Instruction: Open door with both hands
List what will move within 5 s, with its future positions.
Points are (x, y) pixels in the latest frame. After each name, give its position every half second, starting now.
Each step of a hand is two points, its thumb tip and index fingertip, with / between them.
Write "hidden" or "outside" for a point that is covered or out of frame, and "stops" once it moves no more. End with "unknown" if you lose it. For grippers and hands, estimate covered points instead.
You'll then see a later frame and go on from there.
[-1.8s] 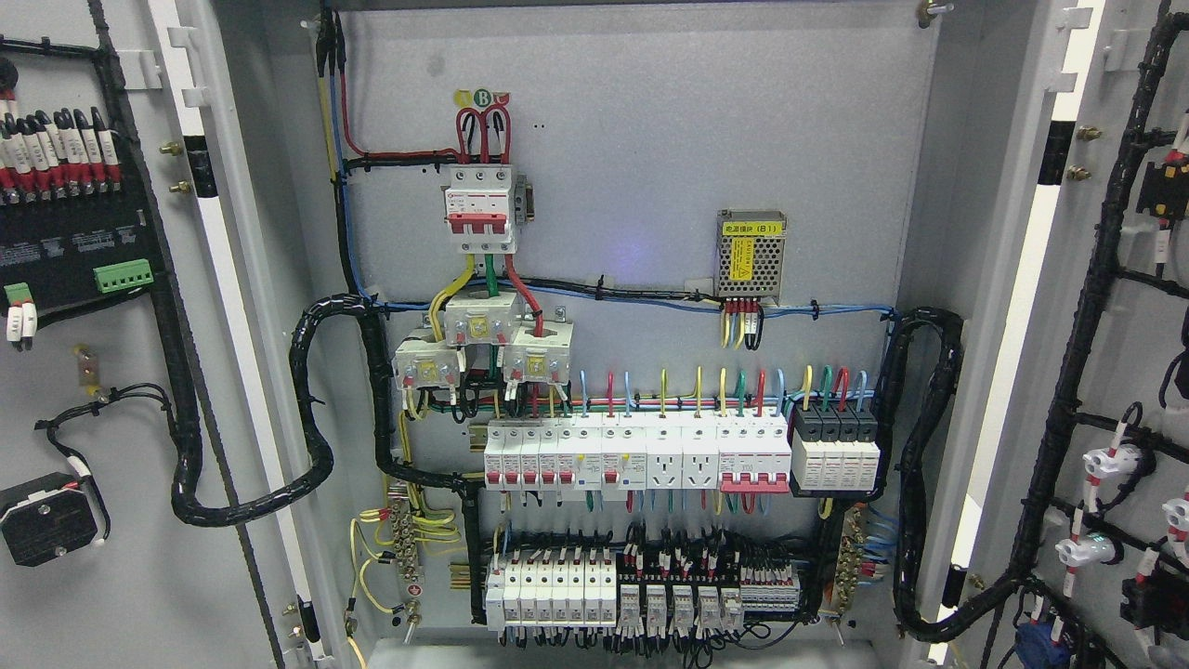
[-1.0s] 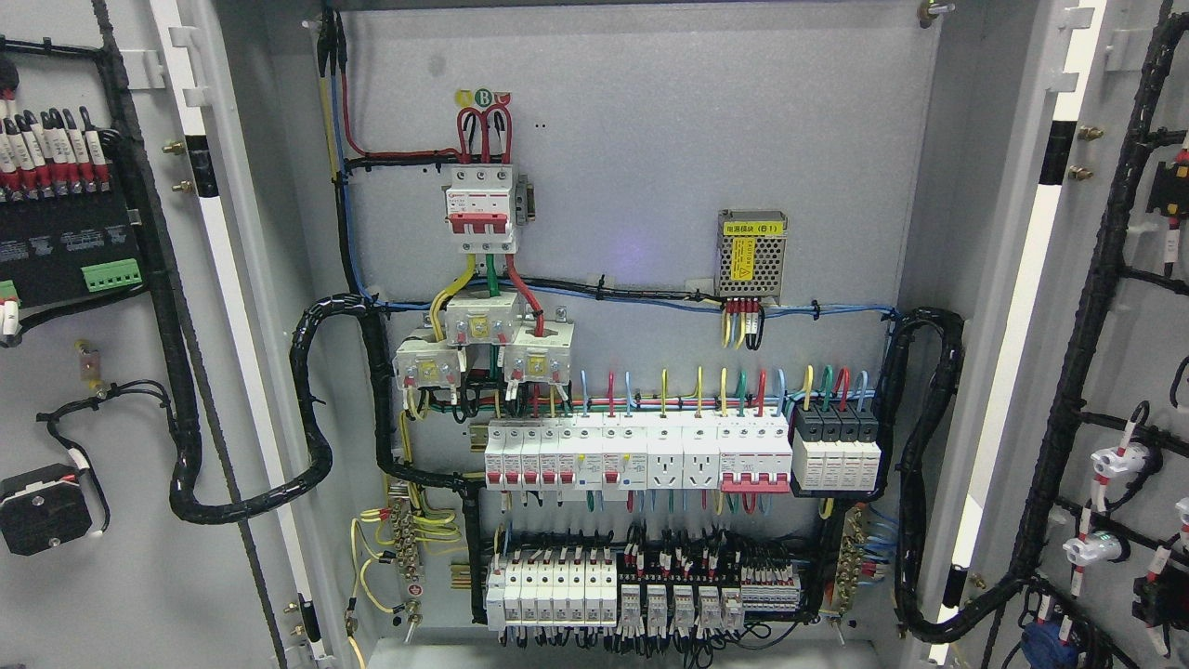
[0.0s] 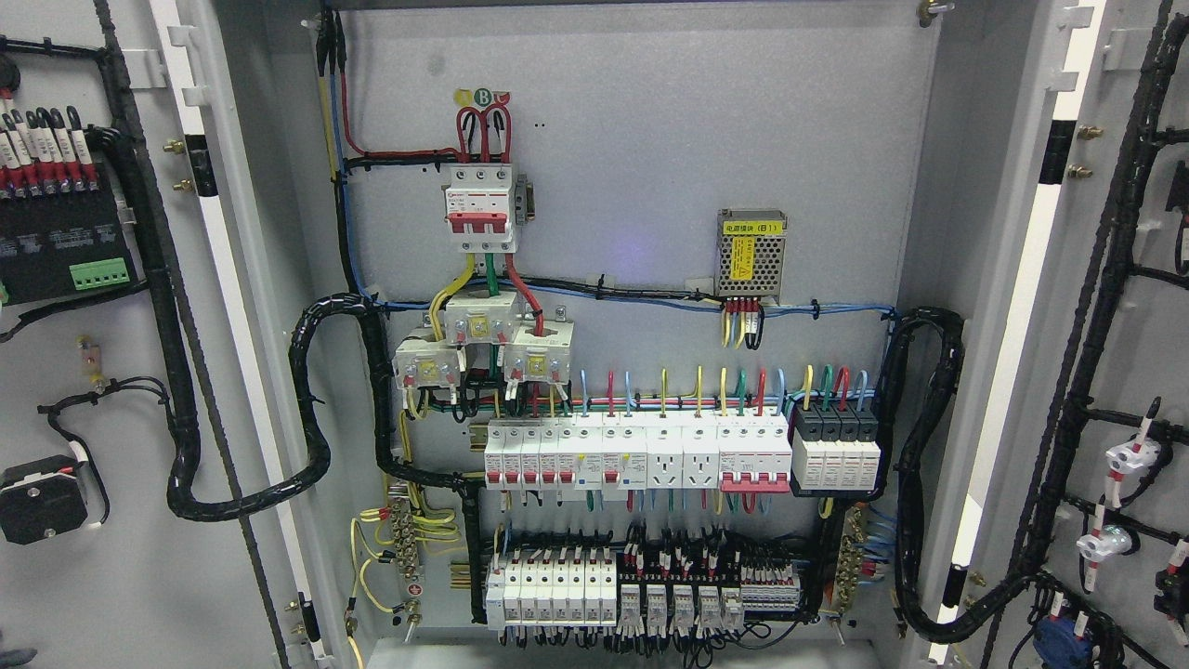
left hand: (19, 667)/(33, 652) outside outside (29, 667)/(23, 645) (64, 666)/(37, 624) (93, 663)/(74, 615) outside outside outside outside outside

